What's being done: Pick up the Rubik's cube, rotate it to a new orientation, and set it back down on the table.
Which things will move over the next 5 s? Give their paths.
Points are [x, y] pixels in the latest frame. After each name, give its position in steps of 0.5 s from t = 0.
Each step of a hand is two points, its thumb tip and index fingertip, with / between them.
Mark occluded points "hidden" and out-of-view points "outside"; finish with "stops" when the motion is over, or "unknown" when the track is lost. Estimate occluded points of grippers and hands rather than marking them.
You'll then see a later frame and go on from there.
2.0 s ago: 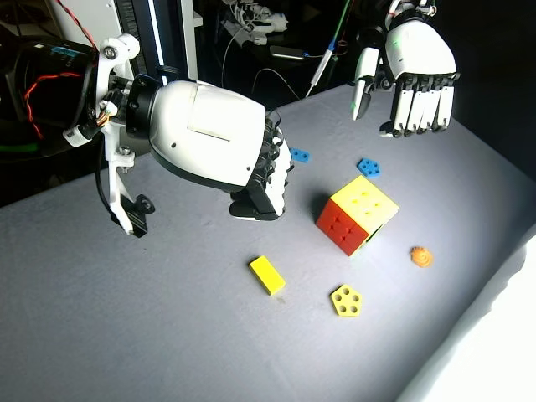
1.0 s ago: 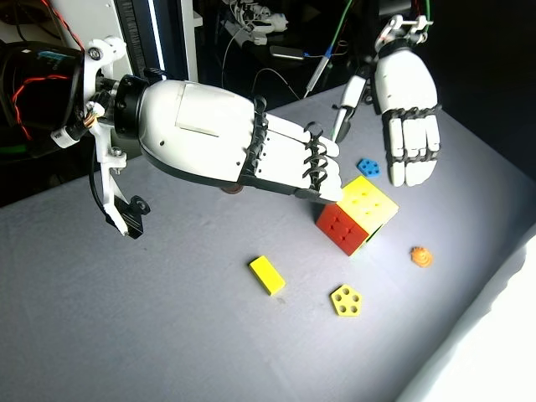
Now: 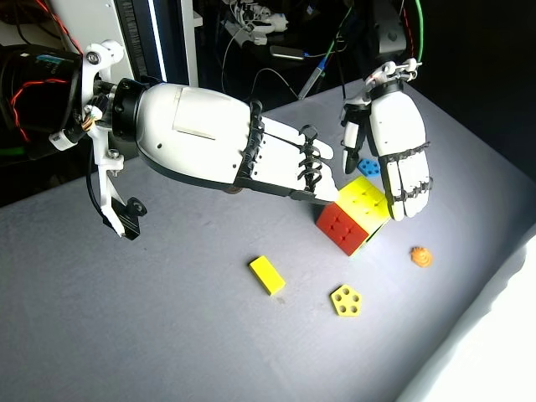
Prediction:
Rubik's cube: [357, 215] [357, 215] [358, 219] [358, 219] [358, 219] [358, 219] [358, 219] [358, 214] [358, 207] [358, 200] [359, 192]
left robot hand: [247, 145]/[331, 153] [247, 145]/[332, 152] [244, 147]/[326, 154] [244, 147]/[326, 154] [244, 147]/[327, 153] [243, 147]/[325, 152] [243, 147]/[324, 153] [243, 144]/[323, 150] [244, 141]/[322, 145] [245, 138]/[322, 141] [275, 150]/[333, 144]
right robot hand: [348, 172]/[398, 218] [348, 184]/[402, 228] [349, 190]/[403, 235] [349, 191]/[403, 237] [342, 196]/[395, 242] [341, 198]/[398, 245] [344, 196]/[400, 245] [344, 190]/[398, 239] [343, 182]/[395, 232] [343, 174]/[393, 224] [344, 161]/[395, 216]

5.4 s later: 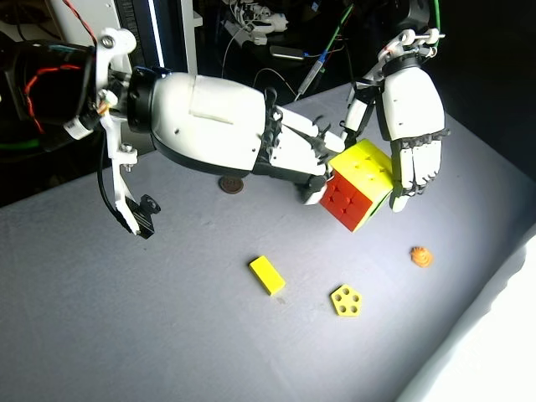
Rubik's cube: [360, 185] [360, 185] [362, 184] [365, 184] [365, 183] [367, 183] stops
left robot hand: [300, 159]/[342, 147] [303, 164]/[339, 151] [306, 164]/[337, 151] [315, 170]/[344, 154] [315, 177]/[345, 162] [311, 180]/[341, 167] [310, 181]/[340, 168] [315, 176]/[343, 158] [315, 177]/[343, 160] [318, 175]/[345, 157] [326, 174]/[357, 153]
right robot hand: [346, 151]/[396, 209] [345, 151]/[397, 209] [347, 152]/[400, 209] [349, 151]/[404, 209] [349, 151]/[405, 209] [349, 151]/[405, 209] [350, 152]/[406, 209] stops

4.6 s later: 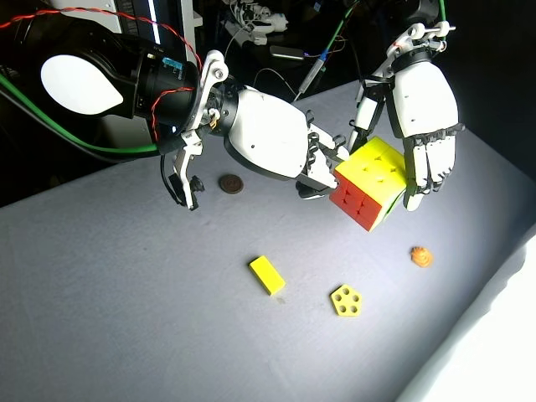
Rubik's cube: [371, 183] [371, 183] [371, 183] [371, 182] [372, 182] [372, 182] [373, 181] [375, 181] [381, 182] stops
left robot hand: [319, 175]/[346, 157] [328, 173]/[360, 152] [322, 179]/[352, 161] [319, 181]/[346, 165] [317, 183]/[341, 168] [316, 184]/[337, 170] [315, 186]/[336, 173] [315, 187]/[337, 175] [321, 190]/[342, 177] [325, 192]/[345, 178] [328, 192]/[347, 178]
right robot hand: [353, 153]/[410, 209] [353, 153]/[410, 209] [353, 153]/[410, 209] [353, 154]/[411, 208] [353, 154]/[411, 208] [354, 155]/[412, 208] [354, 155]/[413, 208] [356, 156]/[416, 208] [360, 159]/[421, 208] stops

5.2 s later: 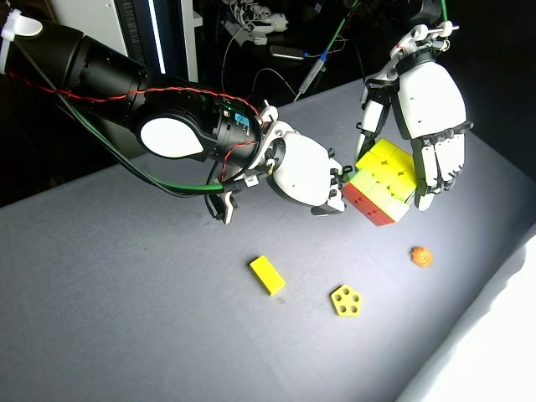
Rubik's cube: [382, 182] [379, 182] [376, 182] [373, 182] [367, 187] [361, 192] [356, 197] [350, 201] [345, 205] [342, 207] [340, 210]
left robot hand: [329, 193]/[348, 178] [320, 191]/[342, 179] [311, 189]/[336, 181] [301, 187]/[329, 182] [290, 173]/[327, 194] [279, 159]/[325, 206] [272, 152]/[323, 214] [270, 154]/[321, 215] [269, 156]/[320, 216] [267, 158]/[317, 217] [264, 160]/[314, 218]
right robot hand: [361, 159]/[422, 209] [358, 158]/[418, 209] [356, 157]/[415, 209] [353, 156]/[411, 209] [347, 161]/[404, 213] [341, 167]/[398, 216] [335, 172]/[391, 219] [331, 177]/[386, 221] [327, 182]/[380, 223] [327, 180]/[389, 222] [327, 179]/[398, 222]

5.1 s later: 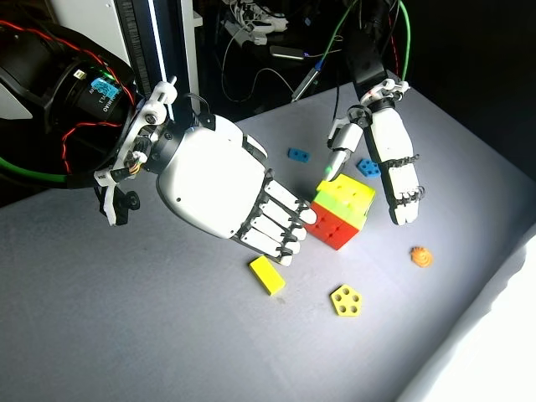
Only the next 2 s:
left robot hand: [264, 161]/[313, 219] [262, 162]/[310, 221] [260, 164]/[297, 218] [259, 167]/[283, 214] [258, 169]/[268, 209]
right robot hand: [327, 178]/[399, 222] [326, 163]/[402, 214] [326, 149]/[389, 194] [326, 136]/[373, 171] [327, 122]/[356, 148]

